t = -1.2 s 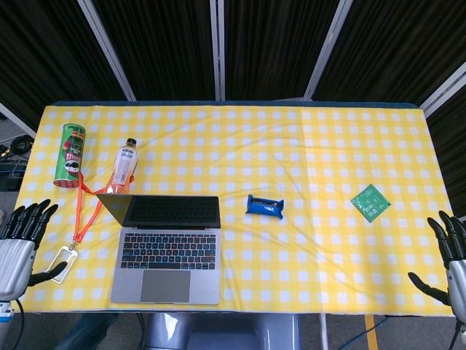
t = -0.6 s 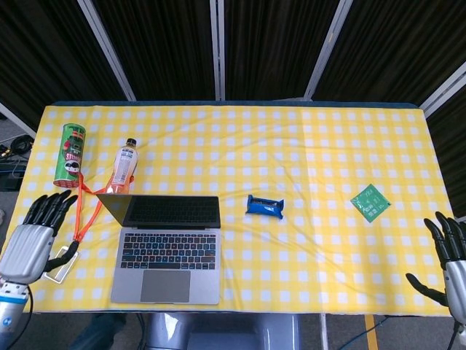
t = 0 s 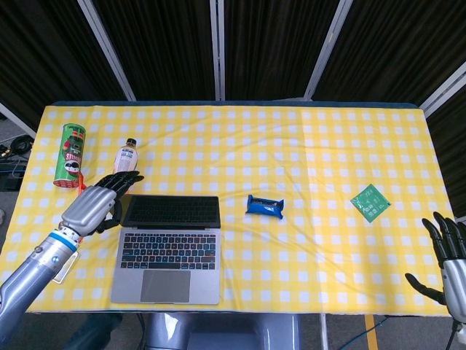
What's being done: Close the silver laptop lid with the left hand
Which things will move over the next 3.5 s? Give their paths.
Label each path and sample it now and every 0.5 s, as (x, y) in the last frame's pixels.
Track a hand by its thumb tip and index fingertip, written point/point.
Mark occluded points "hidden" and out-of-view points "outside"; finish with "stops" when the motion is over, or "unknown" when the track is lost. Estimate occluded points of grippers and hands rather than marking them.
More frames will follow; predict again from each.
silver laptop: (167, 248) (167, 249) (166, 258) (165, 265) stops
left hand: (118, 201)/(143, 177) (124, 200)/(146, 194) (122, 217)/(146, 214) (124, 245)/(147, 245) (131, 271)/(152, 274) (140, 275)/(158, 274) (132, 264)/(151, 247) (126, 254)/(145, 225)

